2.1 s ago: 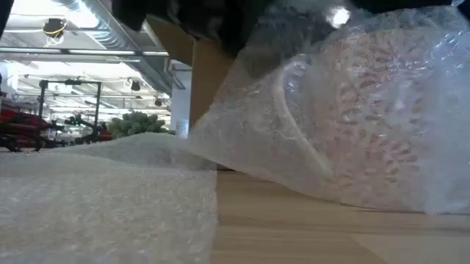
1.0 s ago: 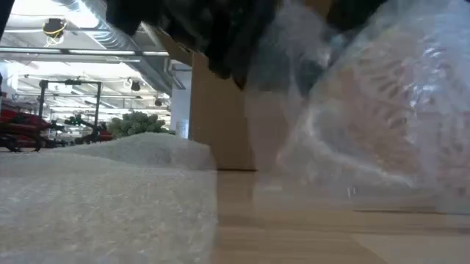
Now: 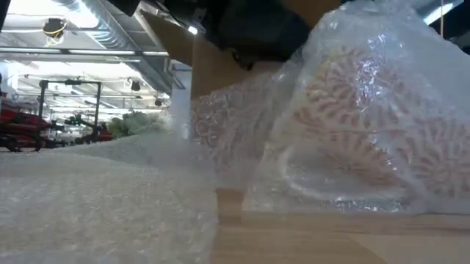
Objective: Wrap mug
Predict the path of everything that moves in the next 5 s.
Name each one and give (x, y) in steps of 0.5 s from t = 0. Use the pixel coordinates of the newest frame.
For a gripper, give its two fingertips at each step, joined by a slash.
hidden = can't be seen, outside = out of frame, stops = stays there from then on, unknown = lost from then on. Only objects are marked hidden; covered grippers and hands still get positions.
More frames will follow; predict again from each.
orange floral mug: (386, 133) (351, 130) (330, 126) (324, 125) (323, 125) (332, 125) stops
bubble wrap sheet: (345, 121) (335, 114) (314, 113) (306, 112) (311, 109) (315, 109) stops
bubble wrap sheet: (109, 197) (109, 197) (102, 193) (98, 192) (100, 195) stops
left gripper: (330, 48)/(323, 59) (328, 40)/(321, 49) (329, 43)/(317, 53) (296, 57)/(284, 67) (239, 74)/(231, 81) (235, 78)/(229, 86) (238, 79)/(233, 86) (241, 77)/(235, 84) (251, 73)/(244, 80) (247, 68)/(240, 75) (244, 67)/(237, 73)
right gripper: outside (433, 161)/(422, 125) (408, 181)/(398, 142) (368, 150)/(359, 122) (331, 77)/(320, 69) (334, 69)/(323, 65) (332, 61)/(322, 57) (364, 44)/(352, 24) (345, 72)/(334, 65) (333, 62)/(322, 59) outside

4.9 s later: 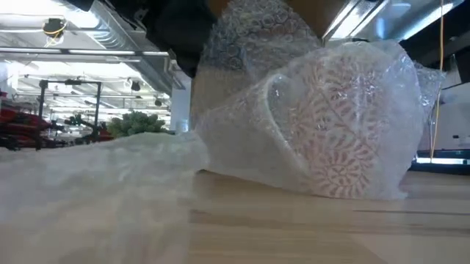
orange floral mug: (334, 125) (334, 125) (305, 121) (316, 123) (327, 124) (336, 125) (337, 125) (338, 125) (339, 125) stops
bubble wrap sheet: (314, 106) (314, 106) (288, 109) (297, 108) (307, 107) (315, 107) (317, 108) (319, 109) (326, 113) (333, 117) (339, 120)
left gripper: (244, 67)/(237, 73) (242, 66)/(236, 72) (253, 62)/(246, 70) (264, 52)/(256, 59) (274, 41)/(265, 49) (285, 35)/(275, 42) (295, 43)/(284, 50) (305, 51)/(294, 59) (304, 53)/(294, 61) (303, 56)/(295, 63) (302, 58)/(295, 63)
right gripper: outside (430, 125)/(400, 95) (352, 48)/(338, 44) (338, 46)/(325, 41) (324, 45)/(313, 38) (315, 47)/(305, 39) (330, 62)/(320, 56) (345, 77)/(334, 73) (345, 81)/(334, 77) (345, 85)/(334, 81) (346, 88)/(335, 85)

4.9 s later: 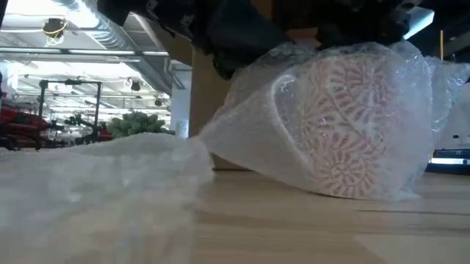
orange floral mug: (342, 125) (343, 126) (345, 126) (352, 126) (353, 126) (352, 126) (354, 126) (364, 126) (372, 125) (380, 57) hidden
bubble wrap sheet: (338, 120) (342, 120) (346, 120) (350, 120) (350, 120) (354, 120) (359, 119) (363, 119) (368, 122) (376, 57) hidden
left gripper: (303, 57)/(295, 65) (299, 60)/(296, 57) (297, 61)/(298, 50) (296, 61)/(297, 50) (296, 60)/(297, 49) (296, 59)/(297, 47) (296, 59)/(297, 46) (295, 60)/(297, 47) (295, 60)/(297, 48) outside outside
right gripper: (345, 88)/(334, 84) (347, 90)/(336, 86) (350, 90)/(339, 86) (349, 31)/(332, 22) (324, 33)/(315, 27) (334, 62)/(326, 58) (355, 80)/(342, 74) (374, 40)/(354, 20) (394, 118)/(359, 101) (438, 53)/(395, 45) outside

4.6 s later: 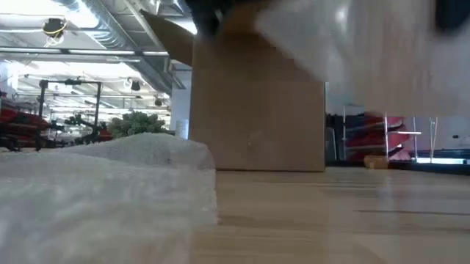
right gripper: (448, 31)/(404, 26) outside outside outside outside outside outside outside outside (282, 90)/(276, 81) (278, 87)/(272, 79)

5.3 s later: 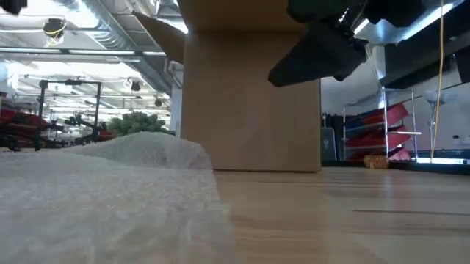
bubble wrap sheet: (114, 198) (120, 200) (126, 201) (128, 202) (144, 193) (180, 192) (224, 199) (226, 193) (220, 187) stops
red lattice mug: hidden hidden (1, 73) (15, 67) (32, 61) (62, 59) (103, 57) (137, 107) (166, 81) (225, 110) (239, 117)
left gripper: outside outside outside (0, 45)/(7, 44) (10, 50)/(29, 51) (49, 50)/(70, 52) (105, 46)/(114, 48) (141, 103)/(148, 94) (174, 57)/(177, 54) (228, 101)/(225, 93) (228, 87)/(232, 80)
right gripper: (275, 85)/(269, 77) (279, 135)/(269, 125) (283, 184)/(269, 173) (299, 154)/(282, 138) (275, 156)/(258, 140) (318, 166)/(304, 154) (426, 142)/(417, 135) (419, 110)/(413, 105) outside outside outside

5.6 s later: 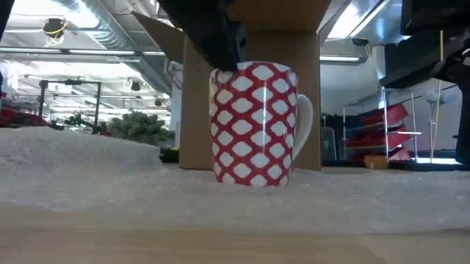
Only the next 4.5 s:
bubble wrap sheet: (224, 186) (224, 186) (224, 186) (228, 184) (232, 166) (215, 144) (236, 140) (242, 139) stops
red lattice mug: (256, 124) (256, 124) (256, 124) (256, 124) (256, 124) (249, 125) (245, 125) stops
left gripper: (229, 70)/(241, 65) (183, 62)/(189, 25) (149, 90)/(156, 49) (160, 107)/(160, 66) (181, 114)/(174, 73) (193, 133)/(183, 88) (199, 80)/(193, 56) outside outside (224, 65)/(225, 57)
right gripper: (466, 165)/(457, 158) outside outside outside (401, 69)/(394, 63) (308, 18)/(301, 15) (252, 54)/(246, 49) (241, 62)/(236, 57) (237, 60)/(231, 55) (251, 55)/(244, 49)

